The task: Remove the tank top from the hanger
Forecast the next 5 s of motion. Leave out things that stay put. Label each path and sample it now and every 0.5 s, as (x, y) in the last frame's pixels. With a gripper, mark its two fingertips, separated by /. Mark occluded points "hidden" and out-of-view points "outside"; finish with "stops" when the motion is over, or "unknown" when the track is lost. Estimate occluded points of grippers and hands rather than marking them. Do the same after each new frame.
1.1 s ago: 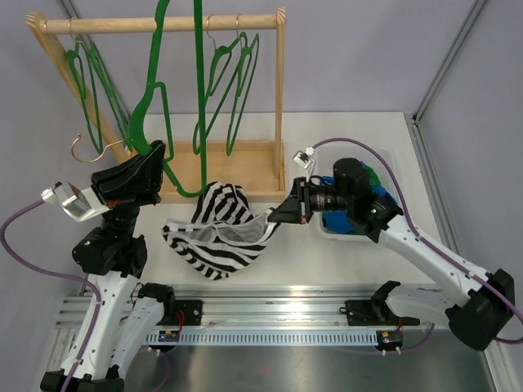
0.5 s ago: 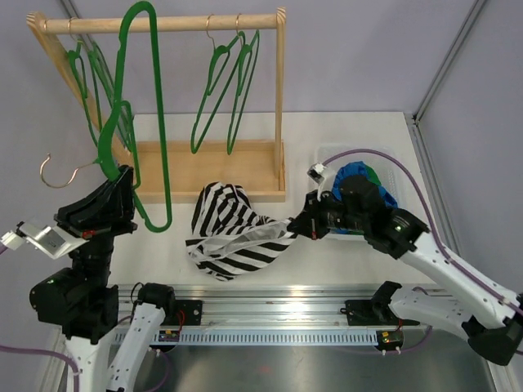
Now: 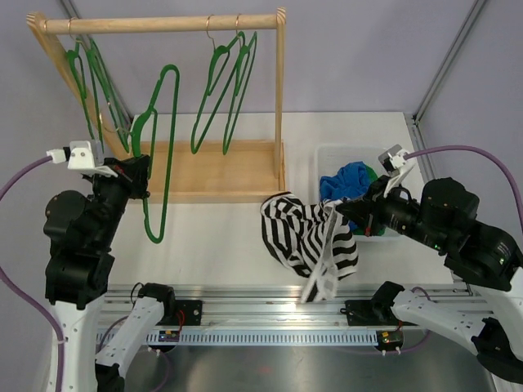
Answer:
black and white striped tank top: (311, 240) (309, 252) (307, 253) (307, 253) (307, 253) (307, 253) (307, 253) (290, 253) (268, 221) (338, 184) (351, 166)
green plastic hanger: (154, 149) (160, 137) (172, 118) (187, 96) (201, 84) (203, 85) (208, 85) (211, 86) stops
green plastic hanger: (216, 86) (216, 86) (216, 86) (217, 86) (217, 85) (222, 85) (215, 85) (223, 85) (221, 85) (228, 85) (223, 84)
green plastic hanger: (239, 87) (243, 86) (242, 86) (242, 87) (243, 84) (241, 85) (242, 85) (244, 85) (245, 85) (250, 82) (249, 82)
robot's left gripper: (147, 155)/(147, 155) (149, 129)/(149, 129) (166, 112)/(166, 112) (178, 79)/(178, 79) (194, 72)/(194, 72) (180, 82)/(206, 86) (141, 129)/(178, 128) (101, 170)/(141, 162) (101, 178)/(140, 169) (92, 182)/(131, 170) (93, 181)/(132, 169)
robot's right gripper: (336, 205)/(336, 205) (285, 228)/(289, 226) (271, 219)/(293, 210) (281, 220)/(303, 209) (282, 233)/(304, 224) (280, 241)/(303, 232) (281, 254)/(305, 242) (278, 257)/(278, 257) (275, 202)/(275, 202) (344, 144)/(344, 144) (384, 129)/(384, 129)

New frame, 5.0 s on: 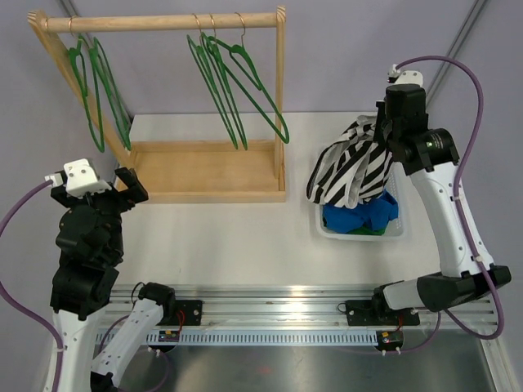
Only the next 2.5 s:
black and white striped tank top: (351, 165) (347, 189) stops
robot's left gripper: (93, 180)/(132, 169) (95, 181)/(134, 170) (98, 187)/(136, 174) (113, 209)/(149, 200) (105, 224)/(142, 215) (112, 227)/(148, 219)
robot's right gripper: (385, 128)/(385, 128) (349, 188)/(349, 188) (338, 170)/(365, 174) (357, 159)/(389, 162) (385, 204)/(421, 206) (382, 208)/(418, 211)

